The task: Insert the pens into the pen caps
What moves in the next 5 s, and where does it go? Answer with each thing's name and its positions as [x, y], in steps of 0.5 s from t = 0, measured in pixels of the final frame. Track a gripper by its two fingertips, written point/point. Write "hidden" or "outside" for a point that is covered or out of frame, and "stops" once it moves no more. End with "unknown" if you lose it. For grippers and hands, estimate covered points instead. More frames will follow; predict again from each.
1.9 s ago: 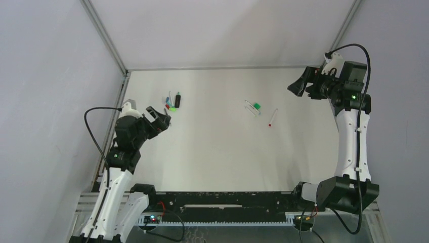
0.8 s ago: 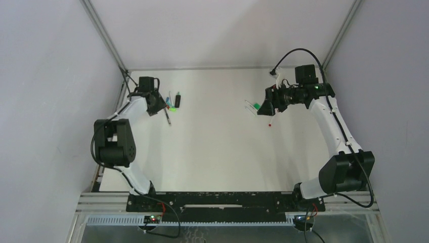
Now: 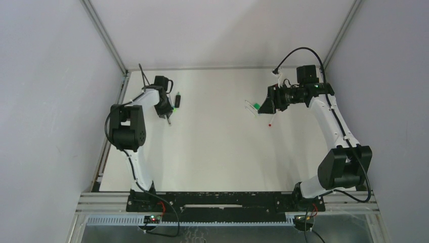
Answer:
black pen: [168, 117] [168, 117] [168, 117] [169, 116] [171, 118] [177, 134] [195, 127] [213, 120] [226, 119] [229, 118] [234, 121]
robot's left gripper: [165, 117]/[169, 116] [167, 115]/[171, 113] [165, 113]/[170, 111] [168, 115]/[172, 114] [171, 121]/[173, 120] [178, 137]/[178, 137] [196, 133]/[196, 133] [218, 126]/[218, 126] [227, 125]/[227, 125] [230, 123]/[230, 123] [223, 127]/[228, 127]
robot's right gripper: [258, 111]/[265, 108] [261, 109]/[268, 107] [264, 108]/[271, 106] [264, 108]/[271, 106] [265, 107]/[271, 106] [265, 108]/[271, 107] [251, 123]/[256, 120] [236, 121]/[240, 121] [225, 116]/[229, 116] [224, 116]/[225, 116] [227, 118]/[227, 117]

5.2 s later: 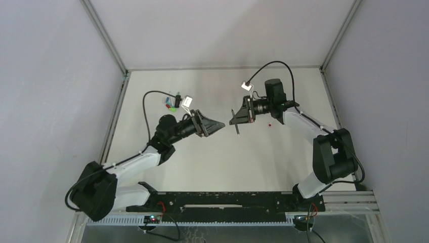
black pen: [236, 123] [234, 127] [233, 129] [232, 127] [231, 122] [230, 117] [234, 113] [241, 110] [243, 108] stops
robot's left gripper: [218, 123]/[224, 124] [220, 119]/[225, 120] [228, 117]/[229, 117] [231, 117]/[231, 117] [223, 110]/[223, 110] [220, 107]/[220, 107] [182, 105]/[191, 102] [156, 108]/[163, 103] [154, 94]/[159, 92] [159, 97]/[163, 95] [160, 99]/[164, 97]
robot's right gripper: [230, 123]/[230, 122] [228, 129]/[228, 129] [227, 131]/[227, 130] [227, 130]/[227, 130] [225, 128]/[225, 126] [223, 124]/[223, 124] [230, 119]/[230, 119] [237, 115]/[237, 115] [239, 114]/[239, 114] stops

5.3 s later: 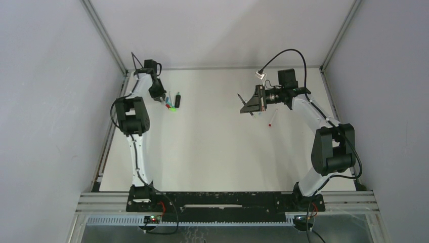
black pen: [246, 105] [245, 108] [243, 110] [242, 112] [242, 112] [240, 115] [237, 118] [237, 107] [229, 105] stops
clear pen cap: [164, 100] [172, 116] [180, 131] [188, 147] [187, 147] [191, 145] [202, 111] [201, 91] [203, 85] [208, 86] [209, 85]
robot's left gripper: [161, 101]/[164, 100] [161, 110]/[162, 109] [174, 136]/[175, 136] [188, 147]/[190, 146] [186, 148]/[189, 147] [192, 145]/[192, 145] [202, 111]/[202, 111] [199, 88]/[199, 88] [197, 82]/[197, 82] [203, 82]/[203, 82] [205, 82]/[205, 82]
robot's right gripper: [241, 111]/[241, 111] [242, 111]/[242, 111] [239, 113]/[239, 113] [236, 118]/[236, 118] [236, 118]/[236, 118] [235, 121]/[235, 121] [232, 126]/[232, 126] [232, 113]/[232, 113] [222, 111]/[222, 111] stops

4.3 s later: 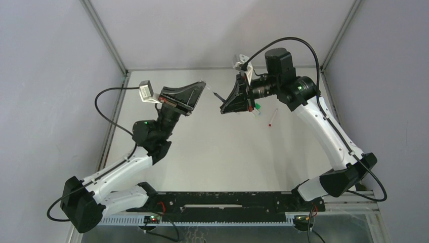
robot's left gripper: [202, 82]/[202, 82] [205, 82]/[205, 82] [205, 82]/[205, 82] [205, 82]/[205, 82] [205, 82]/[205, 82] [203, 81]/[203, 81] [203, 81]/[203, 81] [205, 82]/[205, 82] [206, 82]/[206, 82] [209, 84]/[209, 84] [213, 85]/[213, 85]

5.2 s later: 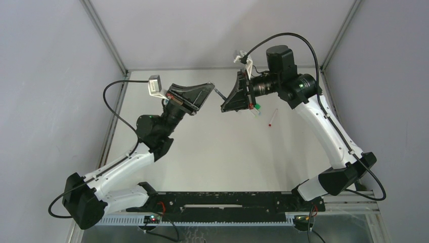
black pen: [226, 100] [225, 96] [224, 98] [240, 104] [262, 112] [284, 121] [289, 123] stops
clear pen cap: [215, 88] [214, 83] [212, 85] [228, 91] [254, 100] [279, 110] [286, 112] stops
robot's left gripper: [213, 85]/[213, 85] [215, 82]/[215, 82] [211, 84]/[211, 84] [199, 104]/[204, 106] [188, 111]/[199, 108] [186, 111]/[197, 108] [184, 112]/[196, 108] [179, 112]/[190, 108] [161, 103]/[174, 96] [156, 91]/[165, 84] [166, 91]/[171, 88]
robot's right gripper: [221, 107]/[221, 107] [221, 102]/[221, 102] [219, 104]/[219, 104] [232, 113]/[232, 113] [271, 115]/[271, 115] [288, 124]/[288, 124] [288, 124]/[290, 125] [287, 120]/[293, 121] [285, 101]/[289, 100] [269, 96]/[274, 95] [264, 104]/[268, 102]

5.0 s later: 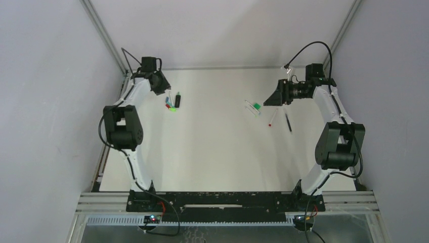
white pen with teal end: [171, 99] [171, 99] [171, 99] [173, 101] [178, 111] [183, 123] [186, 130] [185, 130] [192, 131] [210, 126] [228, 121]
robot's left gripper: [165, 91]/[170, 88] [171, 96]/[174, 95] [171, 101]/[173, 100] [172, 102]/[174, 102] [179, 112]/[180, 112] [186, 128]/[187, 127] [185, 132]/[189, 131] [187, 132]/[187, 132] [194, 133]/[194, 133] [215, 128]/[215, 128] [232, 123]/[232, 123]
robot's right gripper: [264, 104]/[268, 102] [265, 105]/[269, 104] [266, 105]/[270, 104] [267, 104]/[271, 103] [267, 104]/[271, 103] [267, 104]/[270, 103] [264, 106]/[268, 105] [264, 105]/[268, 104] [262, 109]/[265, 107] [252, 117]/[255, 115] [245, 116]/[247, 114]

